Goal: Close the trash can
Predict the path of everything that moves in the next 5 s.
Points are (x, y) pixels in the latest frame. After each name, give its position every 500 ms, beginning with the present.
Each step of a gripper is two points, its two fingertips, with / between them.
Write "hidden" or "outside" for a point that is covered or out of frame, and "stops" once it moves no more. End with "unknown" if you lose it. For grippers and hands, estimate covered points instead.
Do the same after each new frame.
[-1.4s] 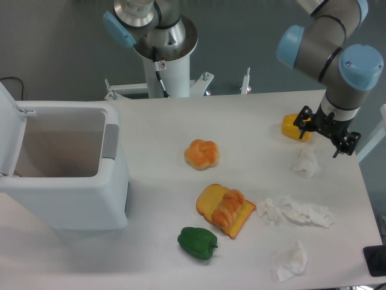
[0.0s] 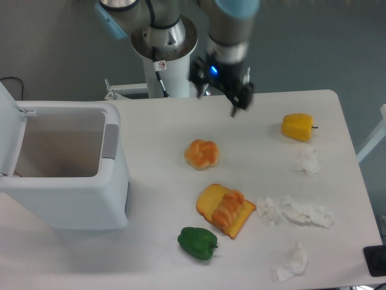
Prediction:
white trash can lid: (6, 130) (6, 130) (6, 130) (6, 130) (6, 130) (6, 130) (6, 130) (9, 126) (15, 123) (35, 134) (47, 139)
gripper: (240, 120)/(209, 103) (163, 64)/(129, 46) (108, 60)/(71, 38) (63, 62)/(26, 35) (32, 75)/outside (10, 78)/outside (13, 88)/outside (33, 95)/outside (66, 101)/(17, 83) (96, 127)/(49, 114) (131, 138)/(85, 128)

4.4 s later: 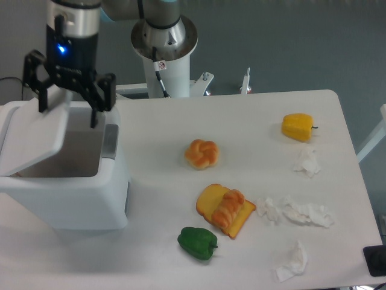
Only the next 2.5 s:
white trash can lid: (34, 134) (46, 138) (51, 142) (54, 145) stops
gripper: (93, 125)/(46, 111) (126, 138)/(80, 128) (141, 146)/(98, 138) (141, 148)/(98, 140) (174, 143)/(128, 138) (276, 146)/(235, 141)

